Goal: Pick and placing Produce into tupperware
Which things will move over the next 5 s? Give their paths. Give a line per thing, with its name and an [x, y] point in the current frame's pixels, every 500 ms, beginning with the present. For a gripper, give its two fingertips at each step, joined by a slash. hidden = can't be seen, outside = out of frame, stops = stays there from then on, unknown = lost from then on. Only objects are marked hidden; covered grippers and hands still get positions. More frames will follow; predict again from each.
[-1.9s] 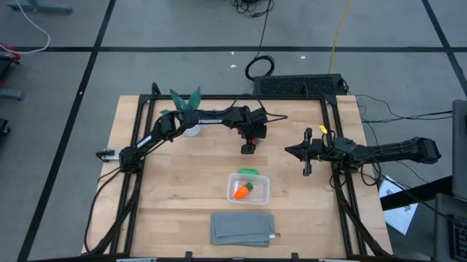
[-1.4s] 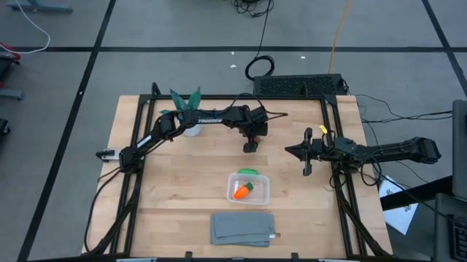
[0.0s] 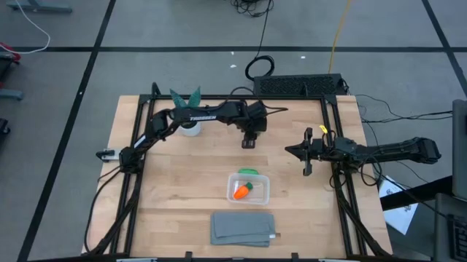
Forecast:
red toy strawberry: [256, 135] [257, 130] [247, 128] [243, 130] [243, 139] [243, 163] [244, 179] [240, 183] [241, 183] stops
robot's left gripper: [257, 130]/[257, 136] [258, 127]/[257, 134] [247, 124]/[246, 131] [244, 125]/[243, 132] [246, 137]/[244, 144] [247, 165]/[245, 171] [248, 175]/[245, 182] [243, 179]/[241, 186] [245, 181]/[242, 188] stops

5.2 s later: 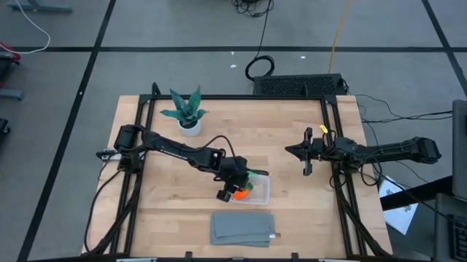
robot's left gripper: [245, 184]/[242, 191] [244, 184]/[241, 190] [245, 182]/[241, 192] [245, 180]/[239, 190] [233, 162]/[233, 162] [230, 148]/[230, 148] [214, 144]/[214, 144] [194, 145]/[194, 145] [192, 151]/[192, 151] stops
robot's right gripper: [285, 148]/[285, 148] [285, 148]/[285, 148] [285, 148]/[285, 148] [285, 148]/[285, 148] [285, 148]/[285, 148] [285, 149]/[285, 149] [284, 149]/[284, 149] [284, 148]/[284, 148] [283, 149]/[283, 149] [280, 151]/[280, 151] [266, 155]/[266, 155]

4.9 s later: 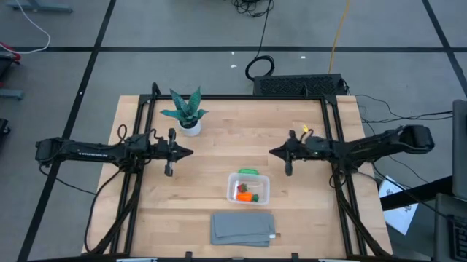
robot's left gripper: [193, 152]/[193, 153] [194, 154]/[194, 155] [194, 156]/[194, 157] [193, 160]/[193, 161] stops
robot's right gripper: [269, 151]/[269, 151] [256, 158]/[256, 156] [252, 167]/[252, 159] [251, 166]/[251, 157] [250, 172]/[249, 163] [248, 177]/[248, 168] [249, 175]/[249, 166] [250, 174]/[251, 166] [249, 176]/[250, 167] stops

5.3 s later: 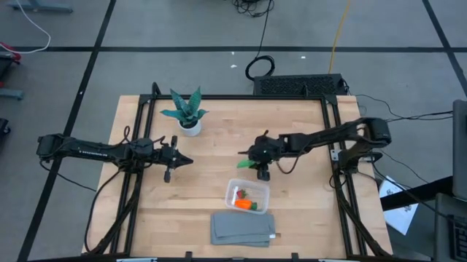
green toy cucumber: [247, 164] [251, 171] [252, 182] [251, 186] [250, 190] [250, 192] stops
robot's right gripper: [249, 167]/[249, 162] [253, 174]/[253, 168] [257, 186]/[257, 180] [252, 197]/[252, 191] [252, 196]/[253, 190] [252, 196]/[253, 190] [253, 196]/[253, 190] [253, 197]/[253, 190] [253, 193]/[254, 186] [256, 177]/[256, 177] [262, 166]/[262, 166]

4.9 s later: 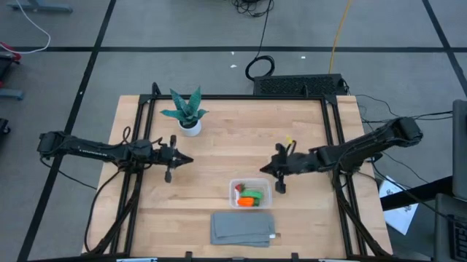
robot's left gripper: [193, 161]/[193, 162] [193, 156]/[193, 156] [191, 151]/[191, 151] [183, 154]/[183, 154] [179, 156]/[179, 156] [182, 159]/[182, 159] [184, 154]/[184, 154] stops
robot's right gripper: [259, 171]/[259, 171] [278, 154]/[278, 154] [290, 149]/[290, 149] [296, 148]/[296, 148] [296, 146]/[296, 146] stops

